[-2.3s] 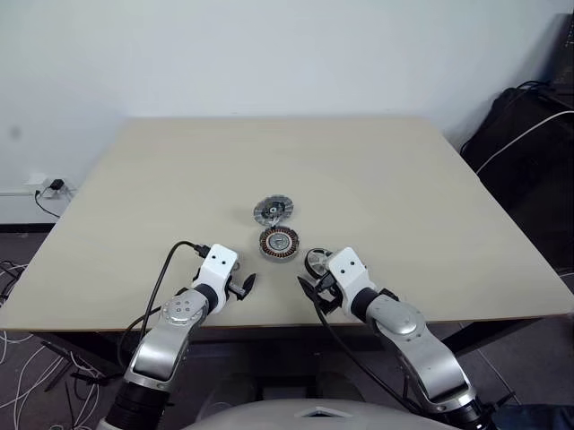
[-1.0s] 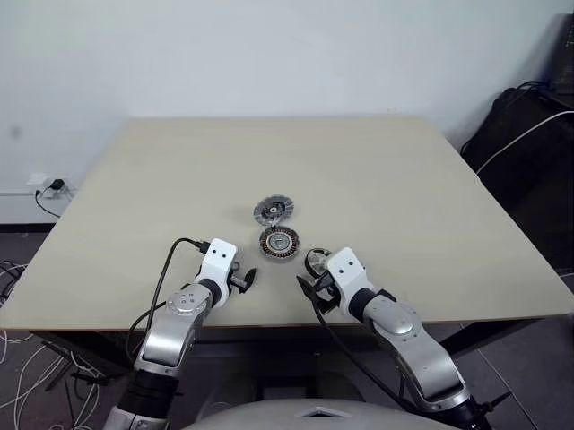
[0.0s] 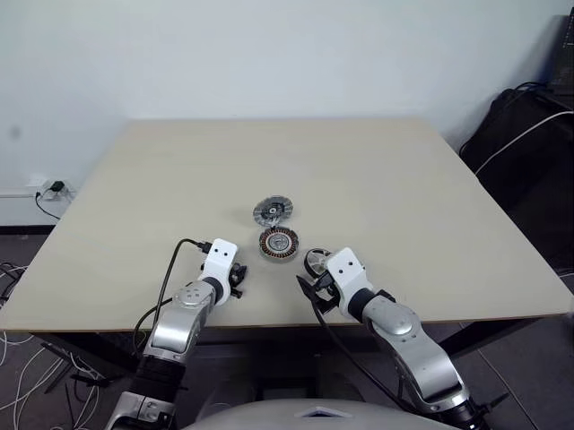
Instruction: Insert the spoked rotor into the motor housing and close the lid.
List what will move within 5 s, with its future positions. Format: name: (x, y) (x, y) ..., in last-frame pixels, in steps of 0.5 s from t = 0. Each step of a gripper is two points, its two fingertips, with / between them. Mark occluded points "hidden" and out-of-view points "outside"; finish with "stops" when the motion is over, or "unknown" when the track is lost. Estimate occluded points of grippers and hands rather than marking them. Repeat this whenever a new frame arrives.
small metal bearing ring: (234, 265) hidden hidden hidden (279, 241) (278, 241) (277, 242) (276, 242) hidden hidden hidden
left gripper: (226, 262)/(246, 266) (247, 250)/(259, 253) (268, 233)/(279, 237) (274, 234)/(284, 238) (270, 236)/(290, 242) (258, 242)/(285, 250) (242, 253)/(269, 261) (227, 263)/(254, 271) (230, 265)/(257, 273) stops
right gripper: (296, 275)/(332, 260) (295, 274)/(331, 259) (294, 273)/(330, 257) (296, 270)/(332, 255) (297, 269)/(333, 254) (294, 262)/(323, 250) (289, 250)/(306, 243) (284, 238)/(289, 236) (272, 236)/(276, 234) (267, 237)/(270, 235) (268, 240)/(271, 238)

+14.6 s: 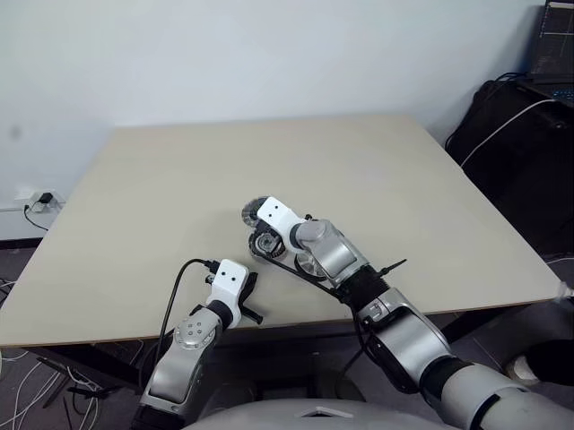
right gripper: (265, 234)/(268, 231) (263, 241)/(266, 238) (262, 242)/(266, 239) (262, 243)/(265, 240) (262, 242)/(265, 239) (282, 242)/(286, 239) (317, 238)/(322, 236) (352, 241)/(357, 236) (341, 257)/(342, 251) (332, 269)/(330, 261) (328, 272)/(325, 262)

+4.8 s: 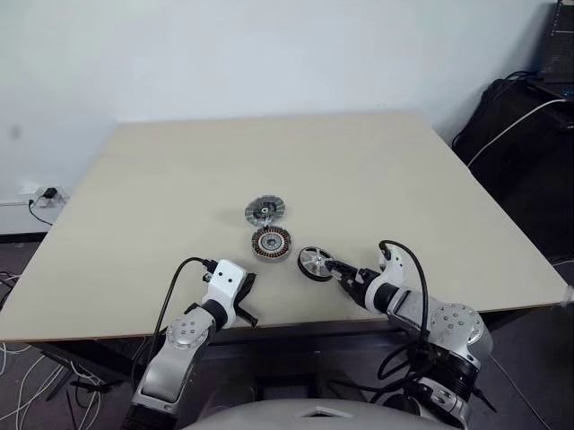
spoked rotor: (317, 264) (315, 264) (313, 264) (313, 266) (299, 249) (284, 233) (272, 234) (268, 237) (268, 240) stops
right gripper: (328, 271)/(326, 262) (326, 272)/(324, 263) (324, 272)/(322, 265) (324, 273)/(322, 268) (310, 257)/(308, 252) (295, 240)/(293, 235) (282, 239)/(280, 234) (277, 242)/(275, 237) (281, 236)/(279, 228) (291, 229)/(289, 220) (282, 233)/(284, 225)

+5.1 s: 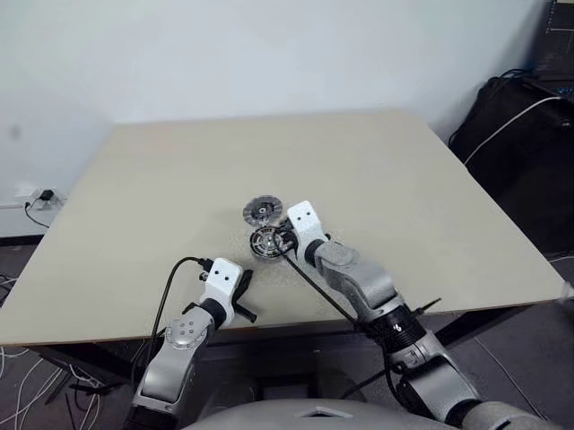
spoked rotor: (269, 242) (271, 242) (271, 242) (271, 242) (271, 242) (271, 242) (272, 242) (277, 243) (299, 251) (320, 259) (315, 259)
motor housing with copper coils: (269, 245) (271, 245) (271, 245) (271, 245) (271, 245) (271, 245) (272, 244) (277, 245) (297, 254) (317, 262) (313, 263)
round finned motor lid: (263, 211) (265, 211) (265, 211) (265, 211) (265, 211) (265, 211) (267, 212) (277, 214) (311, 225) (345, 236) (346, 239)
left gripper: (225, 262)/(252, 270) (227, 263)/(254, 271) (227, 264)/(254, 272) (229, 264)/(256, 272) (226, 269)/(252, 276) (224, 271)/(250, 279) (225, 271)/(251, 279) (226, 272)/(252, 279) (228, 272)/(254, 280) stops
right gripper: (279, 234)/(282, 226) (266, 236)/(271, 233) (269, 242)/(272, 237) (271, 248)/(272, 241) (268, 250)/(269, 240) (268, 252)/(269, 239) (271, 254)/(272, 236) (275, 257)/(278, 234) (293, 263)/(302, 242) (310, 270)/(326, 251) (305, 269)/(316, 251)

